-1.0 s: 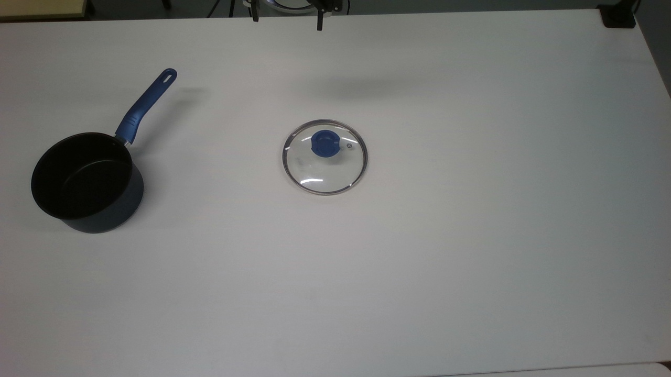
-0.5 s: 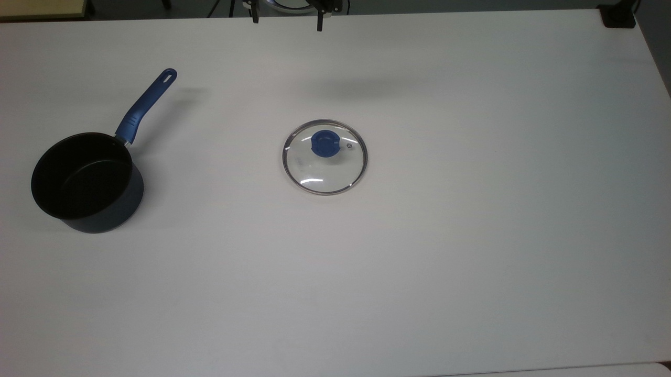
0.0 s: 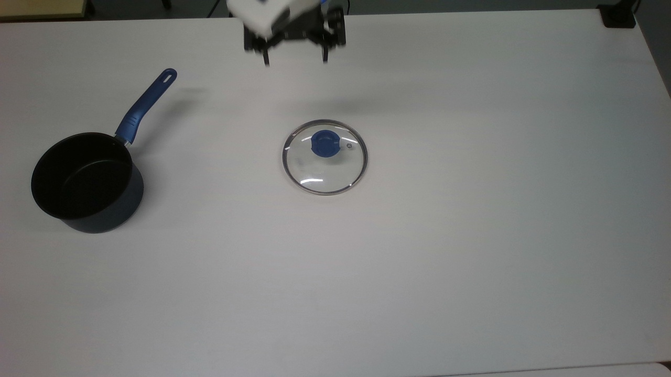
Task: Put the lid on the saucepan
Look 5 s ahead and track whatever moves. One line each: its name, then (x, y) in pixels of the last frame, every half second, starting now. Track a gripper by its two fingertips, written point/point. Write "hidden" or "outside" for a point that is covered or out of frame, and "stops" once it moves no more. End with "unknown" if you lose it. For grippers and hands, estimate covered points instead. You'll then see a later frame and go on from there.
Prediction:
glass lid with blue knob: (325, 156) (325, 156) (325, 157) (326, 158) (318, 159) (276, 158) (146, 156) (76, 169) (70, 169) (77, 170) (81, 174)
gripper: (270, 64)/(324, 63) (303, 129)/(350, 125) (313, 150)/(355, 146) (311, 156)/(352, 153) (311, 161)/(340, 160) (264, 155)/(296, 157) (120, 139)/(155, 146) (49, 151)/(84, 159) (47, 151)/(81, 160) (54, 152)/(88, 160) (55, 151)/(95, 161)

